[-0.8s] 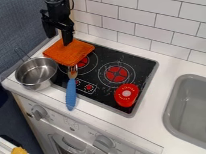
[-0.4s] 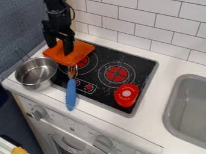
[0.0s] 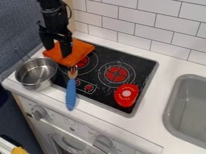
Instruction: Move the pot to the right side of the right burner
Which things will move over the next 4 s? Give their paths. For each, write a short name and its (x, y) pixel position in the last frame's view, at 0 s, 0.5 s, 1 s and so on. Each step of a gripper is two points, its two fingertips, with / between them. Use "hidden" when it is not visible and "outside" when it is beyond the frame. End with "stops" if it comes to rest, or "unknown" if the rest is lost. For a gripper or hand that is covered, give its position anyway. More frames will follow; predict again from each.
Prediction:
silver pot: (36, 73) (36, 73) (36, 72) (35, 71) (47, 55) (85, 45) (125, 51) (135, 60) (134, 59)
black robot gripper: (49, 50)/(66, 57) (39, 71)/(54, 79) (40, 79)/(50, 85) (42, 80)/(47, 84) (54, 61)/(57, 64) (96, 51)/(99, 54) (139, 59)/(142, 61) (146, 67)/(150, 70) (146, 65)/(150, 68)

